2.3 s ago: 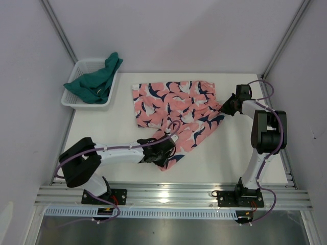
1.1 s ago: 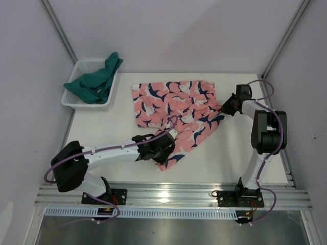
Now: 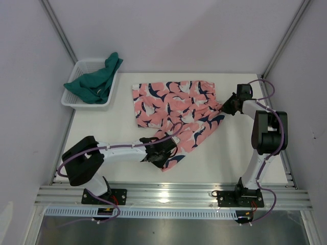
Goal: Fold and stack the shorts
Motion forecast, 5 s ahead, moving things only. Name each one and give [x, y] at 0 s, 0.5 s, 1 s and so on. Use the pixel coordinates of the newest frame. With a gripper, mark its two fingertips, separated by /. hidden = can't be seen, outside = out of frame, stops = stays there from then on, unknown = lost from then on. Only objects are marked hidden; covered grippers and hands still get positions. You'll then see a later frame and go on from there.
robot's left gripper: [161, 164]/[162, 165] [160, 159]/[160, 159] [157, 148]/[157, 148] [153, 142]/[155, 143] [154, 149]/[162, 154] [157, 166]/[163, 171] [156, 164]/[163, 169] [153, 171]/[159, 171] [152, 169]/[158, 168] [151, 167]/[157, 166] [154, 167]/[160, 165]
robot's right gripper: [221, 109]/[221, 109] [222, 110]/[222, 110] [229, 103]/[229, 103] [229, 114]/[229, 114] [228, 113]/[228, 113] [227, 115]/[227, 115] stops

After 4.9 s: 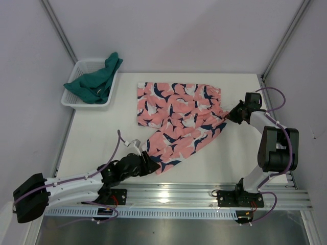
pink shark-print shorts: [180, 119] [180, 119] [180, 119] [179, 116] [179, 113] [180, 109] [191, 113] [202, 130] [173, 94] [163, 74] [173, 114]
robot's left gripper: [154, 167]/[159, 165] [155, 167]/[160, 166] [154, 166]/[157, 164] [155, 164]/[157, 164] [157, 156]/[157, 156] [135, 121]/[135, 121] [69, 102]/[69, 102] [103, 89]/[103, 89] [103, 60]/[103, 60] [86, 66]/[86, 66] [77, 90]/[77, 90]
robot's right gripper: [227, 116]/[227, 116] [227, 116]/[227, 116] [227, 116]/[227, 116] [227, 116]/[227, 116] [229, 116]/[229, 116] [239, 97]/[239, 97] [263, 73]/[263, 73] [259, 60]/[259, 60] [228, 39]/[228, 39] [236, 46]/[236, 46] [253, 58]/[253, 58]

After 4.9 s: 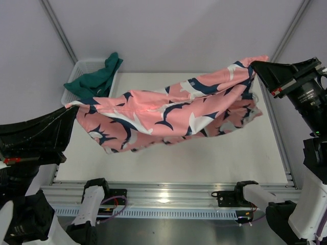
pink shark-print shorts: [172, 111] [179, 123] [161, 88] [154, 80] [153, 76] [157, 73] [152, 57] [153, 52] [159, 95] [164, 135] [164, 139]
robot's left gripper: [75, 99]/[75, 99] [97, 59]/[97, 59] [98, 56]/[98, 56] [88, 44]/[88, 44] [80, 38]/[80, 38] [79, 24]/[79, 24] [76, 3]/[76, 3] [81, 10]/[81, 10] [104, 84]/[104, 84] [126, 136]/[126, 136] [125, 130]/[125, 130]
robot's right gripper: [253, 59]/[253, 59] [222, 53]/[222, 53] [212, 47]/[212, 47] [214, 44]/[214, 44] [223, 40]/[223, 40] [229, 24]/[229, 24] [209, 10]/[209, 10] [217, 18]/[217, 18] [219, 78]/[219, 78] [218, 137]/[218, 137] [219, 149]/[219, 149]

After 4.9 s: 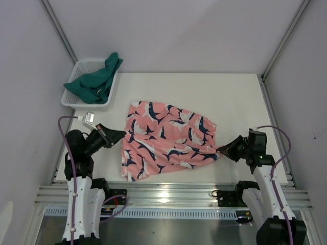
pink shark-print shorts: [165, 140] [163, 132] [161, 123] [158, 117] [163, 123] [163, 130] [166, 128] [170, 129] [176, 130] [176, 130] [176, 126]
robot's left gripper: [125, 132]/[125, 132] [121, 112]/[121, 112] [120, 98]/[120, 98] [120, 93]/[120, 93] [115, 114]/[115, 114] [122, 95]/[122, 95] [139, 87]/[139, 87] [142, 94]/[142, 94] [138, 97]/[145, 92] [147, 92]/[157, 90] [158, 115]/[168, 114]
robot's right gripper: [219, 149]/[219, 149] [219, 132]/[219, 132] [215, 118]/[215, 118] [215, 116]/[215, 116] [222, 129]/[222, 129] [219, 130]/[219, 130] [220, 130]/[220, 130] [220, 132]/[220, 133] [222, 116]/[229, 126] [208, 117]/[212, 123] [198, 127]/[200, 133]

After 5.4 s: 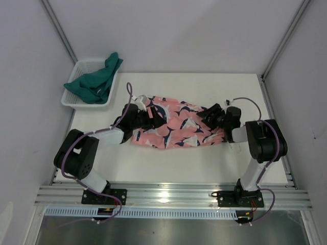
pink shark-print shorts: [176, 124] [179, 128] [177, 132] [177, 132] [177, 132] [177, 132] [177, 132] [177, 132] [176, 131] [176, 131] [172, 133]
robot's left gripper: [156, 123]/[166, 122] [155, 142]/[166, 141] [155, 143]/[168, 141] [132, 130]/[145, 125] [130, 138]/[143, 133] [158, 129]/[173, 130] [193, 122]/[206, 126] [205, 129]/[217, 134] [202, 131]/[214, 136] [203, 131]/[214, 136] [198, 132]/[209, 143]
robot's right gripper: [198, 113]/[202, 120] [195, 97]/[202, 103] [193, 93]/[202, 99] [183, 120]/[193, 123] [194, 128]/[206, 132] [223, 136]/[232, 147] [226, 133]/[231, 145] [226, 128]/[229, 137] [225, 131]/[227, 136] [225, 133]/[225, 134] [220, 134]/[220, 134]

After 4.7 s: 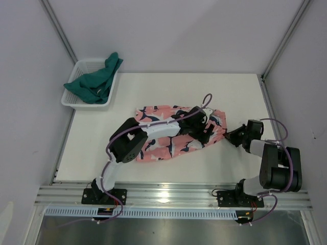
pink shark-print shorts: [176, 132] [169, 134] [166, 134] [166, 134] [165, 134] [165, 134] [166, 134] [168, 134] [169, 135] [168, 133] [163, 133]
robot's left gripper: [197, 134]/[208, 141] [198, 140]/[208, 153] [198, 138]/[207, 150] [201, 143]/[201, 143] [198, 145]/[198, 145] [198, 147]/[198, 147] [194, 145]/[205, 155] [168, 129]/[180, 133] [174, 132]/[178, 132] [177, 129]/[179, 129] [179, 129]/[181, 129]
robot's right gripper: [224, 135]/[224, 135] [218, 135]/[218, 135] [213, 137]/[213, 137] [208, 134]/[214, 140] [209, 136]/[215, 144] [207, 133]/[210, 137] [209, 134]/[209, 134] [215, 127]/[215, 127] [213, 125]/[213, 125] [206, 118]/[206, 118] [183, 113]/[183, 113]

